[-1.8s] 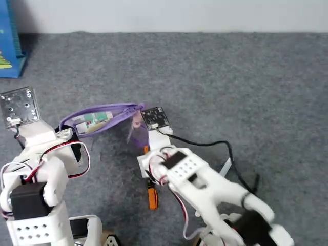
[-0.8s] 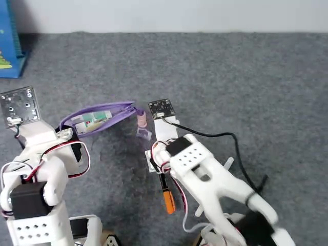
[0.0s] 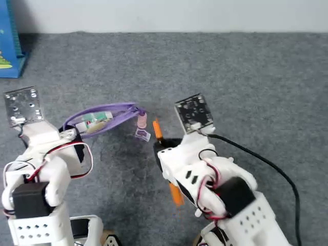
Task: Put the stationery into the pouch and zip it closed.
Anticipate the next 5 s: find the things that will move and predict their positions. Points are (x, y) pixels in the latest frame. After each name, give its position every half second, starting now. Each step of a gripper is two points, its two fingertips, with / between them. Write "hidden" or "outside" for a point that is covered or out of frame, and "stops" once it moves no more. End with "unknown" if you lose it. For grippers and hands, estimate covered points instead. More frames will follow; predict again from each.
purple mesh zipper pouch: (101, 120) (105, 120) (105, 120) (105, 120) (105, 120) (105, 120) (105, 120) (105, 120) (104, 120) (104, 120) (111, 119)
orange and black marker: (167, 162) (142, 139) (117, 105) (104, 93) (113, 118) (107, 121) (107, 121) (107, 121) (106, 121) (106, 121) (110, 120)
cream and white pen: (214, 187) (214, 187) (214, 187) (214, 187) (214, 187) (214, 187) (214, 187) (214, 187) (214, 187) (213, 171) (186, 143)
left gripper: (63, 126)/(67, 125) (67, 125)/(71, 124) (67, 125)/(71, 124) (67, 125)/(71, 124) (67, 125)/(71, 124) (67, 125)/(71, 124) (67, 125)/(71, 124) (67, 125)/(71, 124) (65, 125)/(69, 124) (65, 125)/(69, 124) (76, 125)/(80, 124)
right gripper: (156, 143)/(163, 139) (134, 122)/(142, 117) (111, 91)/(121, 85) (95, 81)/(103, 75) (99, 91)/(113, 78) (145, 103)/(166, 91) (191, 149)/(215, 144) (213, 161)/(235, 165) (219, 167)/(228, 170) (216, 151)/(225, 153) (183, 122)/(194, 122)

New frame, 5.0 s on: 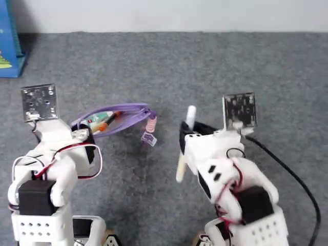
cream and white pen: (186, 143) (159, 115) (134, 104) (114, 122) (113, 121) (113, 122) (114, 122) (114, 122) (113, 122) (113, 122) (111, 125)
right gripper: (183, 122)/(194, 122) (156, 103)/(174, 99) (132, 94)/(148, 90) (128, 106)/(151, 88) (159, 124)/(175, 116) (157, 123)/(170, 117) (155, 122)/(165, 118) (152, 121)/(160, 118) (148, 120)/(156, 117) (147, 123)/(155, 119) (145, 139)/(153, 134)

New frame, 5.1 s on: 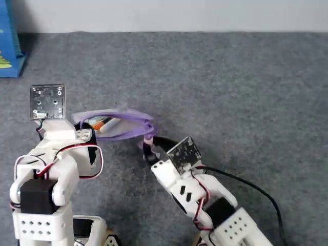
purple mesh zipper pouch: (115, 125) (118, 126) (119, 123) (119, 123) (119, 123) (119, 122) (124, 122) (140, 124) (157, 126) (167, 127) (177, 128)
orange and black marker: (104, 122) (108, 124) (110, 122) (110, 122) (110, 121) (110, 120) (118, 120) (139, 124) (155, 128) (158, 127) (160, 126)
cream and white pen: (110, 125) (115, 127) (118, 123) (118, 123) (118, 123) (118, 122) (123, 122) (130, 122) hidden hidden hidden
left gripper: (79, 122)/(84, 122) (80, 121)/(85, 121) (80, 121)/(85, 121) (80, 121)/(85, 121) (81, 120)/(85, 120) (81, 116)/(86, 116) (94, 112)/(105, 114) (128, 105)/(150, 112) (148, 105)/(172, 116) (141, 118)/(165, 134) (134, 131)/(158, 152)
right gripper: (145, 142)/(153, 137) (149, 150)/(158, 145) (148, 148)/(159, 137) (150, 143)/(162, 134) (153, 141)/(164, 134) (155, 144)/(167, 139) (156, 159)/(168, 153) (154, 178)/(165, 172) (155, 176)/(166, 171) (162, 167)/(172, 163) (169, 159)/(179, 155)

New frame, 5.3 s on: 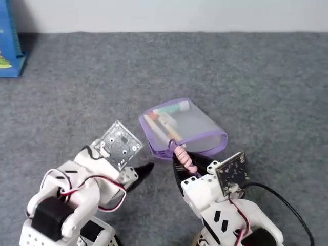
purple mesh zipper pouch: (182, 129) (185, 129) (188, 131) (187, 134) (185, 134) (184, 134) (182, 133) (180, 135) (180, 134) (178, 132) (176, 130)
orange and black marker: (162, 125) (163, 126) (166, 130) (165, 135) (164, 137) (163, 139) (160, 143) (161, 142) (161, 142) (159, 140) (158, 139)
cream and white pen: (157, 130) (159, 131) (162, 135) (160, 138) (160, 141) (159, 143) (156, 148) (157, 146) (157, 146) (156, 144) (155, 143)
left gripper: (130, 139)/(154, 163) (144, 153)/(170, 181) (154, 146)/(177, 174) (158, 145)/(179, 170) (164, 148)/(176, 164) (170, 151)/(174, 158) (167, 154)/(170, 160) (165, 153)/(169, 159) (165, 153)/(168, 159) (163, 152)/(167, 158) (161, 149)/(165, 156)
right gripper: (174, 153)/(183, 151) (175, 154)/(184, 151) (178, 159)/(187, 157) (175, 165)/(184, 162) (179, 160)/(188, 158) (182, 155)/(192, 154) (194, 133)/(200, 132) (199, 128)/(204, 127) (172, 147)/(189, 139) (163, 146)/(178, 138) (170, 136)/(176, 133)

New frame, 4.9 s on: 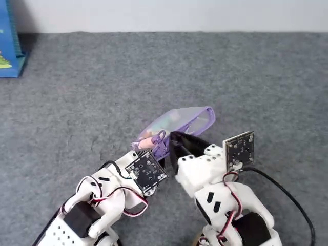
purple mesh zipper pouch: (176, 130) (177, 131) (177, 132) (175, 130) (177, 132) (177, 132) (177, 132) (176, 133) (174, 137) (170, 138) (170, 138)
orange and black marker: (158, 138) (159, 139) (159, 139) (157, 138) (159, 139) (159, 139) (159, 139) (158, 140) (155, 142) (150, 144) (150, 144)
cream and white pen: (155, 142) (156, 143) (156, 143) (155, 142) (156, 143) (156, 143) (156, 143) (154, 144) (150, 146) (146, 150) (146, 150)
left gripper: (161, 149)/(165, 155) (162, 151)/(166, 157) (163, 152)/(167, 158) (161, 150)/(165, 156) (163, 152)/(167, 158) (163, 152)/(167, 158) (163, 152)/(167, 158) (163, 153)/(166, 159) (162, 154)/(165, 161) (157, 155)/(160, 162) (157, 155)/(160, 162)
right gripper: (171, 134)/(175, 132) (166, 145)/(179, 137) (162, 153)/(181, 139) (155, 153)/(174, 137) (151, 161)/(167, 145) (152, 156)/(164, 143) (152, 151)/(161, 141) (161, 143)/(168, 135) (184, 128)/(191, 123) (219, 115)/(227, 113) (234, 126)/(251, 124)

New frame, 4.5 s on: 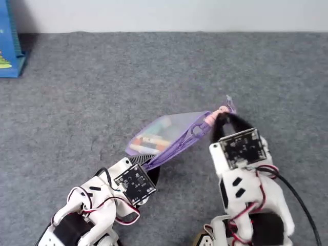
purple mesh zipper pouch: (170, 138) (170, 138) (170, 138) (170, 138) (170, 138) (170, 138) (171, 139) (171, 140) (171, 141) (168, 140) (169, 153)
orange and black marker: (150, 144) (150, 144) (150, 144) (150, 144) (150, 144) (150, 144) (150, 145) (150, 145) (150, 144) (150, 145) (158, 165)
cream and white pen: (146, 150) (146, 150) (146, 150) (146, 150) (146, 150) (146, 150) (146, 150) (146, 149) (145, 148) (144, 148) (151, 169)
left gripper: (157, 155)/(160, 162) (157, 155)/(160, 162) (157, 155)/(160, 162) (157, 155)/(160, 162) (157, 155)/(160, 162) (157, 155)/(161, 163) (159, 156)/(162, 163) (160, 156)/(164, 164) (154, 154)/(163, 165) (127, 144)/(159, 164) (105, 138)/(142, 156)
right gripper: (219, 115)/(227, 113) (234, 126)/(251, 124) (235, 140)/(259, 137) (192, 160)/(212, 150) (188, 150)/(206, 140) (196, 144)/(208, 137) (221, 130)/(233, 124) (234, 120)/(249, 116) (235, 131)/(248, 129) (230, 154)/(252, 152) (226, 153)/(265, 151)

